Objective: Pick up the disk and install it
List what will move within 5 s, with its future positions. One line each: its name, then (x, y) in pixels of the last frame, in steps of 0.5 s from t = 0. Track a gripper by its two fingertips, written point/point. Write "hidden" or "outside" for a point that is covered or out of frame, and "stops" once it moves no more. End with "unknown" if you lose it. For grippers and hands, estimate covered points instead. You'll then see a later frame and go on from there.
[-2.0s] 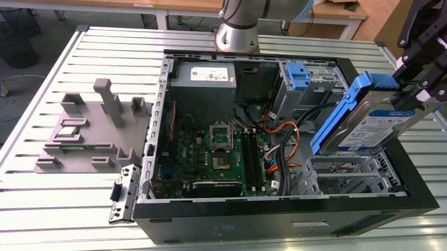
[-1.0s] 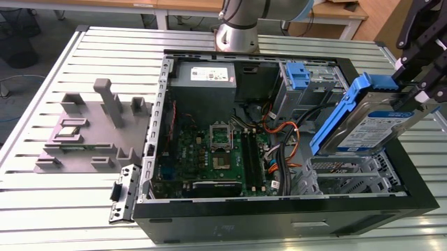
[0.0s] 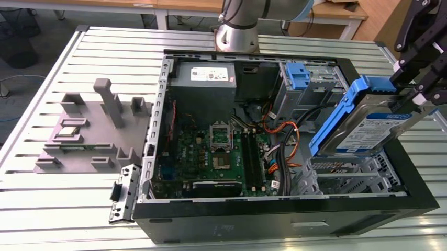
hard disk in blue caddy: (369, 119) (368, 119) (368, 119) (367, 120) (367, 121) (369, 122) (370, 124) (372, 126) (371, 128) stops
gripper: (388, 91)/(397, 107) (387, 92)/(397, 108) (387, 92)/(396, 108) (386, 93)/(395, 109) (387, 94)/(396, 110) (388, 94)/(397, 111) (390, 97)/(399, 113) (391, 100)/(400, 116) (390, 102)/(399, 118) (390, 105)/(399, 121) (390, 107)/(399, 124)

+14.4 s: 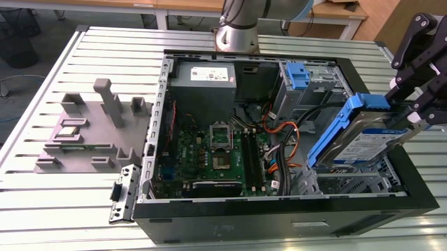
hard disk in blue caddy: (364, 132) (365, 132) (367, 132) (369, 133) (370, 133) (368, 135) (367, 137) (365, 139) (362, 141) (358, 144) (355, 147)
gripper: (384, 106)/(392, 123) (384, 106)/(392, 123) (387, 106)/(396, 123) (388, 107)/(397, 124) (390, 108)/(399, 125) (389, 110)/(398, 126) (386, 112)/(395, 129) (385, 114)/(394, 130) (383, 116)/(391, 133) (380, 119)/(388, 136) (376, 123)/(384, 140)

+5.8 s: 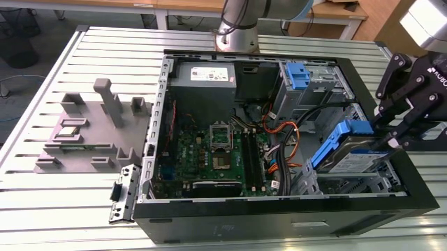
hard disk in blue caddy: (349, 153) (348, 153) (333, 173) (328, 181) stops
gripper: (370, 130)/(377, 146) (370, 131)/(377, 146) (370, 130)/(377, 147) (369, 128)/(378, 149) (369, 130)/(378, 150) (365, 133)/(374, 153) (365, 133)/(374, 153) (365, 134)/(374, 154) (363, 133)/(372, 153) stops

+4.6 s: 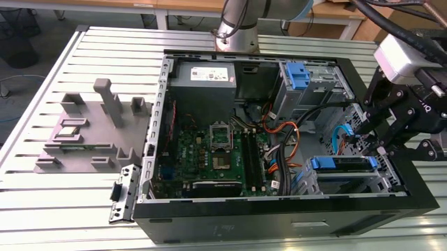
gripper: (361, 132)/(370, 152) (360, 135)/(368, 154) (358, 136)/(366, 156) (357, 137)/(365, 156) (357, 137)/(365, 156) (357, 137)/(365, 156) (357, 136)/(365, 155) (355, 132)/(362, 151) stops

